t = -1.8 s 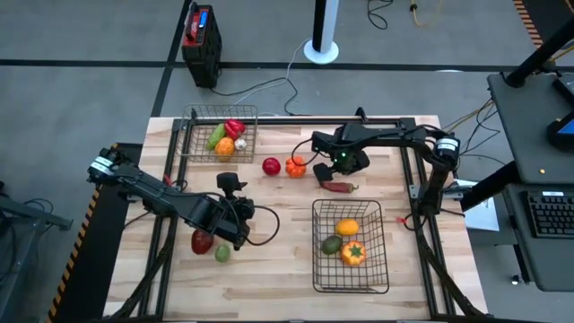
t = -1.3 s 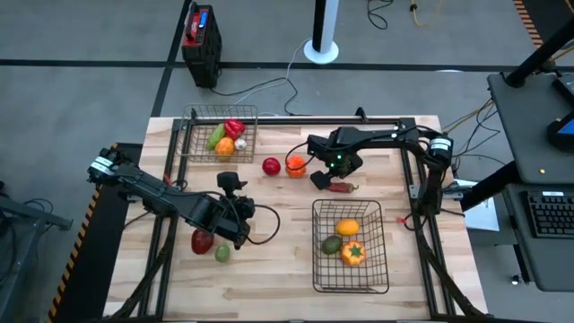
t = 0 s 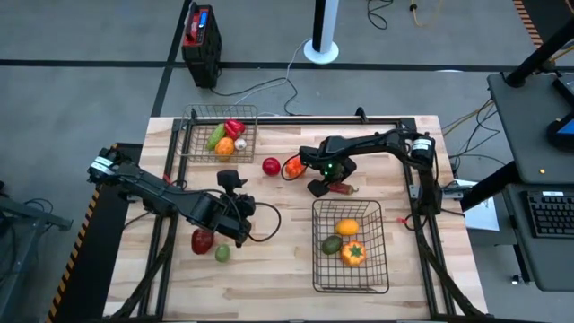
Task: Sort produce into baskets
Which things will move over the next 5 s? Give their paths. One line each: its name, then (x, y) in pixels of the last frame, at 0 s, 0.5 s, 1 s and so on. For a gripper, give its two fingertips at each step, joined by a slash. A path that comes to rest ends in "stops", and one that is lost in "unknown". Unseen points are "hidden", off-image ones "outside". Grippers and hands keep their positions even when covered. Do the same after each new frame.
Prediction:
red chili pepper: (339, 188) (338, 189) (328, 182) (311, 169) (300, 167) (298, 181) stops
robot's left gripper: (247, 180)/(249, 195) (247, 179)/(249, 195) (253, 183)/(255, 199) (268, 203)/(269, 222) (275, 202)/(277, 221) (276, 191)/(279, 211) (285, 185)/(289, 205) (292, 182)/(297, 202) (292, 181)/(297, 200) (287, 181)/(291, 200) (294, 182)/(298, 201)
robot's right gripper: (325, 193)/(338, 183) (328, 191)/(336, 185) (332, 182)/(337, 177) (311, 157)/(315, 152) (291, 170)/(293, 163) (293, 188)/(293, 180) stops

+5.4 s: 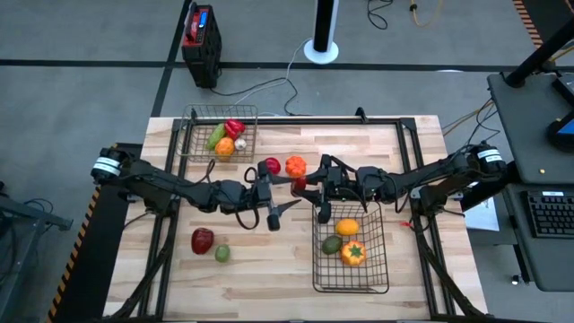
red chili pepper: (299, 186) (300, 188) (287, 176) (252, 144) (243, 140) (234, 136) (227, 133) (226, 134) (226, 136) (224, 137) (222, 138)
robot's left gripper: (298, 183)/(301, 201) (299, 188)/(301, 197) (295, 184)/(297, 193) (248, 140)/(255, 146) (213, 127)/(220, 131) (196, 130)/(203, 133) (199, 129)/(204, 134) (202, 132)/(203, 139) (205, 137)/(205, 144) stops

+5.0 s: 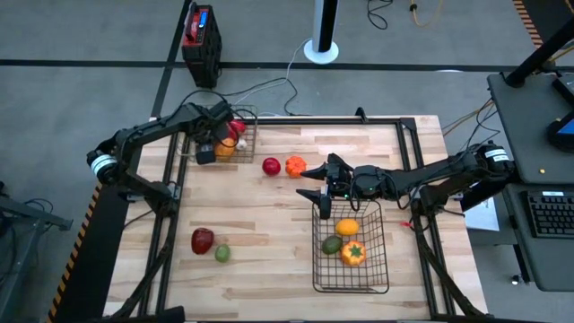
red chili pepper: (222, 138) (213, 144) stops
robot's left gripper: (203, 136)/(204, 146) (204, 135)/(205, 145) (206, 123)/(210, 133) (222, 135)/(227, 146) (226, 183)/(228, 194) (206, 222)/(212, 231) (194, 232)/(204, 239) (189, 235)/(205, 245) stops
robot's right gripper: (296, 188)/(299, 174) (296, 189)/(299, 174) (296, 189)/(299, 174) (296, 188)/(299, 173) (295, 191)/(298, 177) (296, 193)/(299, 179) (298, 195)/(301, 181) (298, 201)/(300, 187) stops

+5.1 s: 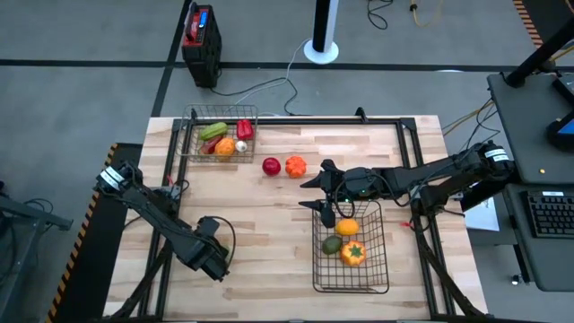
dark red apple: hidden hidden hidden (228, 223) (259, 220) (279, 236) (279, 235) (275, 230) (274, 228) stops
robot's left gripper: (191, 235)/(209, 247) (192, 235)/(209, 246) (192, 233)/(208, 243) (211, 223)/(225, 236) (254, 211)/(262, 234) (278, 228)/(279, 252) (278, 225)/(278, 249) (274, 220)/(275, 244) (271, 216)/(272, 239) stops
robot's right gripper: (299, 202)/(300, 187) (299, 201)/(300, 187) (299, 201)/(300, 187) (299, 202)/(300, 188) (300, 213)/(300, 197) (304, 229)/(303, 213) (302, 234)/(303, 217) (296, 236)/(296, 217) (287, 237)/(289, 208) (274, 239)/(277, 211) (271, 236)/(275, 210)

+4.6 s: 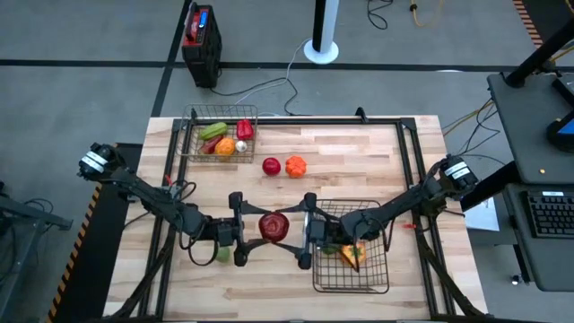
dark red apple: (274, 226) (275, 224) (275, 220) (303, 222) (331, 223) (335, 224) hidden hidden hidden hidden hidden
robot's left gripper: (272, 214)/(274, 237) (273, 213)/(275, 238) (272, 207)/(276, 234) (268, 199)/(273, 226) stops
robot's right gripper: (271, 239)/(274, 210) (271, 235)/(274, 210) (273, 231)/(277, 206) (303, 222)/(307, 199) (332, 235)/(338, 215) (331, 235)/(335, 214) stops

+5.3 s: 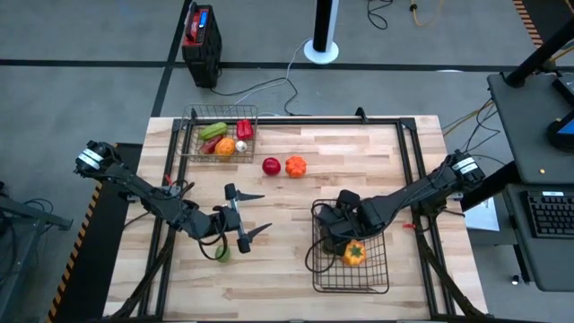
green lime: (222, 253) (222, 253) (222, 253) (222, 253) hidden hidden hidden hidden hidden hidden (257, 232)
dark green avocado: (332, 245) (332, 245) (332, 252) (333, 262) stops
robot's left gripper: (265, 197)/(272, 222) (265, 197)/(272, 223) (265, 197)/(272, 223) (265, 198)/(271, 223) (248, 215)/(248, 240) (214, 233)/(225, 251) (214, 240)/(226, 257) (218, 248)/(228, 263) (223, 253)/(229, 263) (237, 237)/(241, 249) (258, 228)/(258, 243)
robot's right gripper: (327, 232)/(333, 211) (325, 233)/(331, 212) (326, 235)/(333, 213) (324, 235)/(330, 211) (318, 237)/(323, 212) (318, 237)/(322, 212) (318, 238)/(323, 213) (319, 238)/(322, 213) (320, 242)/(322, 216) (310, 250)/(311, 223) (291, 249)/(292, 221)

